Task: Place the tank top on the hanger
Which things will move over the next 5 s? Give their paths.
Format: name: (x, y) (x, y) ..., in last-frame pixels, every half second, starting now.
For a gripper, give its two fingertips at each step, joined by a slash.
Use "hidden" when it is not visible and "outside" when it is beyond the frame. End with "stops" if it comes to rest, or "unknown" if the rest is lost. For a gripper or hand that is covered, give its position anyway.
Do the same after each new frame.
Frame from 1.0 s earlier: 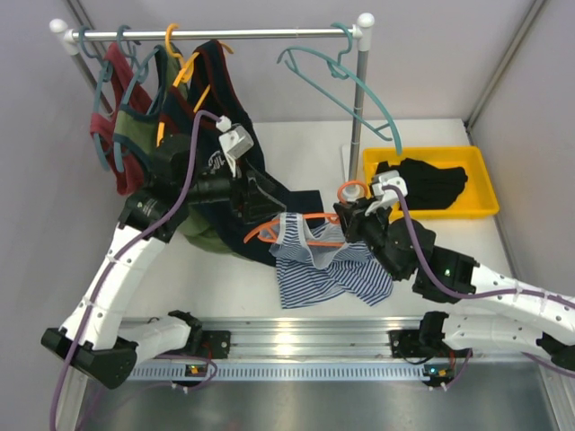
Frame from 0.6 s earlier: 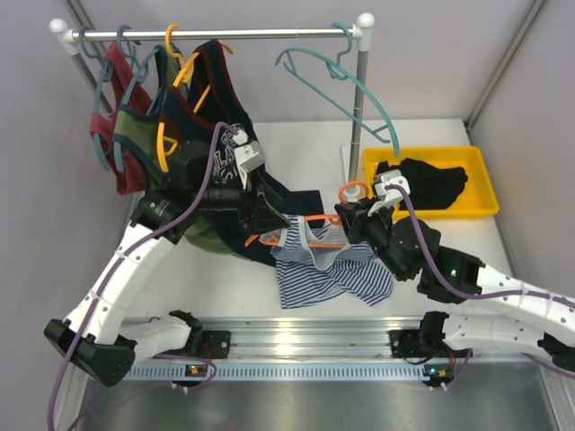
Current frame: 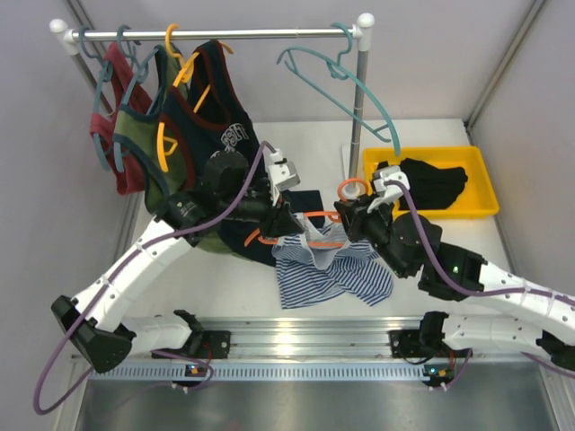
blue and white striped tank top: (327, 267) (327, 265) (324, 254) (308, 220) (282, 192) (270, 198) (269, 211) (272, 183) (272, 167) stops
orange plastic hanger: (322, 224) (316, 223) (303, 209) (283, 168) (260, 136) (251, 140) (255, 146) (246, 113) (240, 95) stops
robot's left gripper: (302, 224)/(304, 229) (296, 230)/(297, 234) (278, 223)/(280, 226) (258, 186)/(261, 189) (227, 150)/(232, 153) (225, 171)/(230, 173) (239, 157)/(244, 158) (228, 122)/(233, 123) (224, 111)/(229, 112) (222, 103)/(227, 104) (228, 108)/(233, 109)
robot's right gripper: (336, 201)/(339, 200) (331, 200)/(338, 197) (333, 190)/(350, 184) (347, 178)/(364, 174) (348, 180)/(366, 176) (356, 180)/(373, 176) (356, 191)/(372, 187) (357, 193)/(374, 189) stops

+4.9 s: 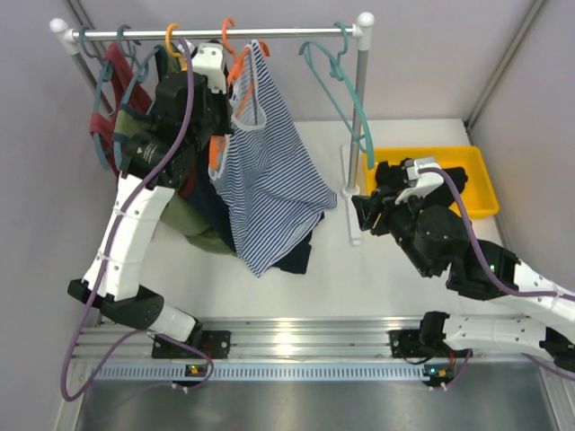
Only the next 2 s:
robot's left gripper: (224, 108)/(229, 109) (227, 108)/(235, 110) (206, 104)/(234, 107) (221, 112)/(249, 118) (270, 194)/(292, 200)
robot's right gripper: (354, 195)/(371, 192) (355, 197)/(373, 193) (353, 199)/(375, 194) (352, 201)/(376, 196) (349, 215)/(379, 209)

